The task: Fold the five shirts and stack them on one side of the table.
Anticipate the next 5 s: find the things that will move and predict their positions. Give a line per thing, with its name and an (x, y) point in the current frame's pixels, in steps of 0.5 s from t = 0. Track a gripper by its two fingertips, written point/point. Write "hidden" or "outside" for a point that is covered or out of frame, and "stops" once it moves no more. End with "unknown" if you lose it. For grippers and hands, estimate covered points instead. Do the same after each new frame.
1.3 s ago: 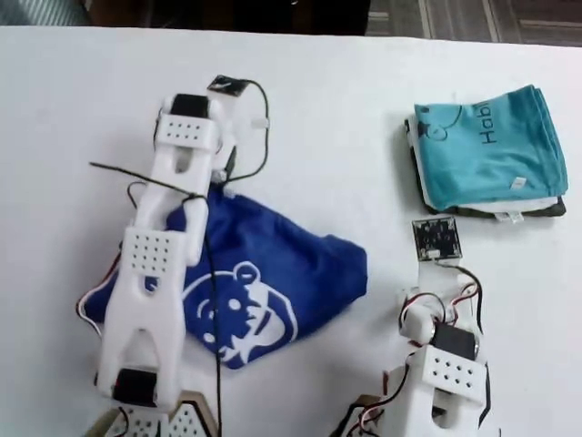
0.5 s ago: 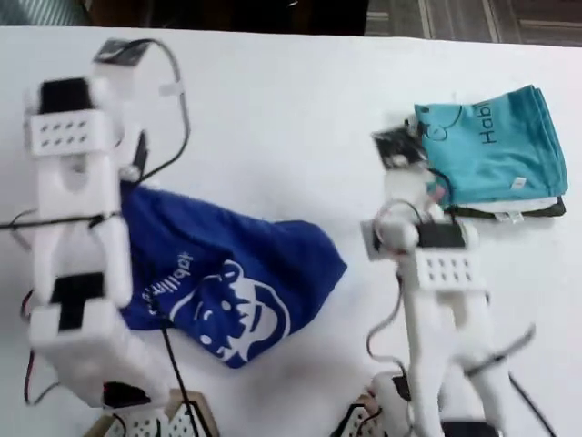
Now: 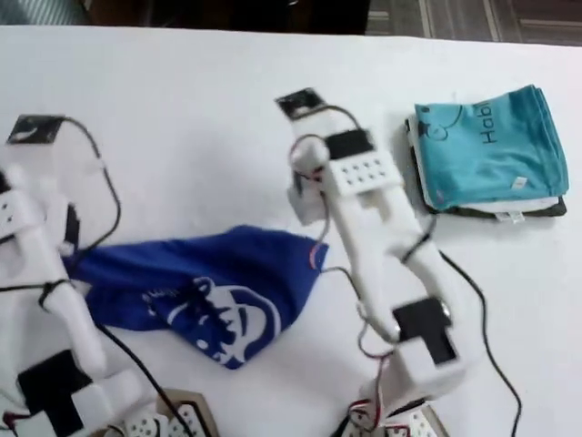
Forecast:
blue printed T-shirt: (208, 286) (206, 278) (204, 270) (202, 262) (233, 201) (245, 199) (252, 213) (255, 219) (257, 221) (259, 228) (263, 238)
left gripper: (62, 265)/(67, 263) (57, 266)/(62, 264) (52, 267)/(58, 266) (47, 269)/(53, 267) (78, 212)/(83, 211) (92, 221)/(97, 221) (101, 248)/(107, 249) (102, 257)/(108, 258) (97, 253)/(102, 254) (97, 259)/(103, 259) (102, 269)/(107, 270)
right gripper: (316, 229)/(335, 222) (312, 223)/(327, 218) (309, 218)/(319, 214) (305, 212)/(311, 209) (346, 154)/(352, 152) (326, 167)/(332, 165) (291, 199)/(298, 195) (284, 210)/(291, 206) (296, 208)/(303, 205) (311, 242)/(323, 234) (328, 299)/(349, 284)

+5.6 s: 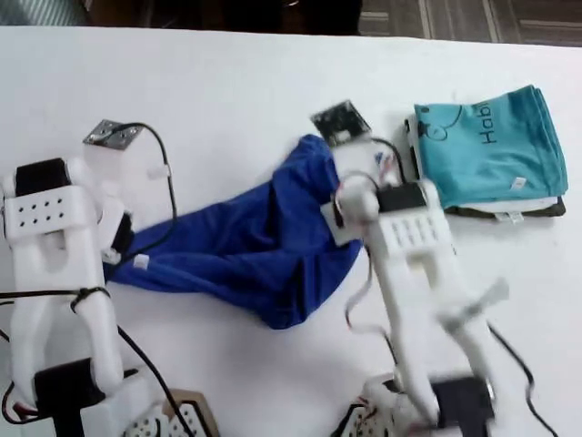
blue printed T-shirt: (264, 240) (264, 240) (262, 232) (261, 225) (260, 217) (260, 217) (265, 222) stops
left gripper: (103, 270)/(108, 271) (103, 270)/(108, 271) (103, 263)/(109, 264) (103, 256)/(109, 257) (104, 249)/(109, 250) stops
right gripper: (349, 244)/(376, 234) (326, 224)/(346, 218) (327, 203)/(343, 198) (329, 181)/(340, 178) (331, 160)/(337, 157) (307, 206)/(317, 202) (341, 249)/(356, 244) (327, 253)/(334, 249) (327, 247)/(333, 243) (326, 243)/(333, 239) (326, 250)/(333, 247)

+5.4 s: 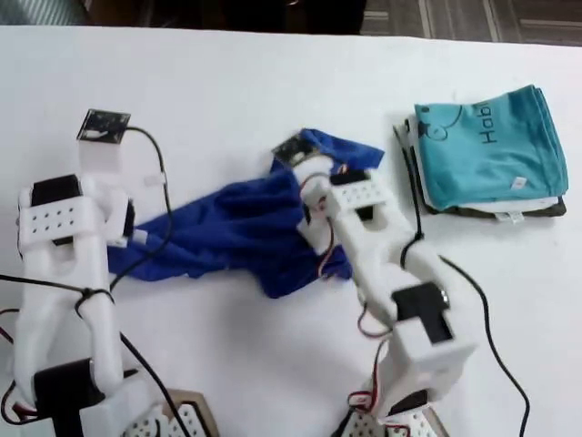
right gripper: (326, 256)/(333, 253) (350, 195)/(359, 192) (354, 220)/(374, 211) (346, 272)/(369, 262) (344, 290)/(365, 281) (340, 293)/(357, 286) (339, 289)/(348, 285) (337, 270)/(344, 267) (339, 279)/(353, 272) (337, 291)/(356, 284) (339, 286)/(350, 281)

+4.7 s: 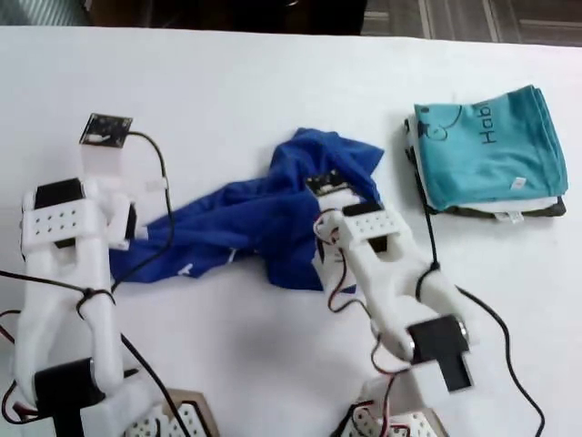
blue printed T-shirt: (269, 222) (269, 221) (266, 219) (255, 211) (245, 197) (252, 176) (275, 157) (286, 155) (292, 178) (299, 213) (301, 236)
left gripper: (106, 250)/(112, 251) (106, 250)/(112, 251) (106, 250)/(112, 251) (106, 219)/(112, 220) (97, 184)/(103, 184) (81, 147)/(87, 148) (71, 119)/(79, 120) (45, 97)/(54, 99) (27, 118)/(38, 121) (20, 171)/(32, 174) (6, 204)/(19, 207)
right gripper: (336, 291)/(355, 284) (341, 282)/(347, 280) (336, 266)/(342, 262) (359, 217)/(366, 213) (376, 155)/(384, 151) (398, 83)/(407, 79) (440, 35)/(455, 31) (464, 29)/(492, 27) (486, 37)/(519, 39) (507, 74)/(542, 80) (521, 128)/(555, 133)

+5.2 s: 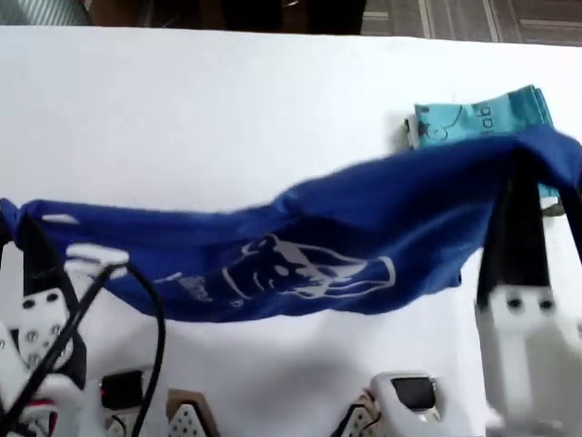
blue printed T-shirt: (302, 241) (291, 244) (280, 214) (278, 198) (276, 200) (276, 204) (277, 214) (277, 214) (277, 218) (277, 224) (277, 227)
left gripper: (3, 213)/(16, 216) (13, 187)/(26, 190) (34, 136)/(45, 138) (102, 98)/(109, 98) (121, 100)/(127, 100) (138, 108)/(145, 108) (151, 130)/(156, 130) (149, 130)/(155, 130) (144, 143)/(149, 143) (138, 160)/(144, 161) (133, 175)/(139, 176)
right gripper: (527, 150)/(560, 155) (501, 131)/(533, 135) (455, 85)/(481, 88) (415, 56)/(428, 56) (391, 65)/(401, 63) (372, 80)/(379, 78) (368, 110)/(375, 109) (370, 111)/(377, 110) (373, 121)/(379, 120) (376, 134)/(383, 134) (384, 142)/(390, 141)

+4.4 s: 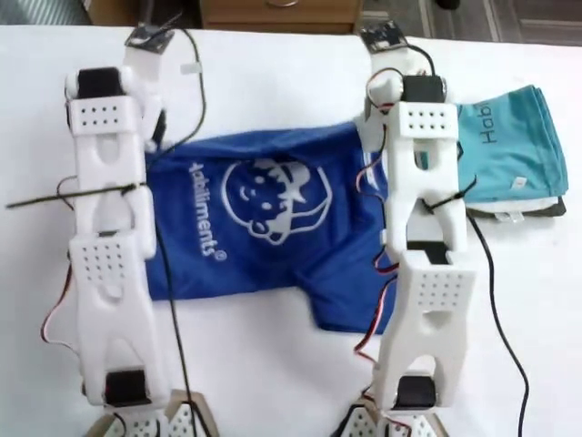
blue printed T-shirt: (277, 223) (277, 226) (277, 230) (278, 236) (279, 239) (281, 241) (282, 242) (284, 243) stops
left gripper: (139, 157)/(145, 158) (134, 172)/(140, 173) (129, 186)/(135, 187) (131, 215)/(136, 216) (131, 221)/(136, 222) (136, 243)/(142, 245) (142, 253)/(147, 255) (147, 264)/(152, 266) (151, 274)/(157, 276) (153, 283)/(158, 286) (145, 283)/(163, 294)
right gripper: (375, 133)/(381, 132) (383, 140)/(389, 139) (390, 148)/(397, 147) (390, 203)/(397, 201) (392, 226)/(398, 224) (394, 252)/(400, 250) (397, 267)/(404, 265) (401, 282)/(407, 280) (404, 296)/(410, 294) (402, 304)/(409, 302) (400, 312)/(416, 305)

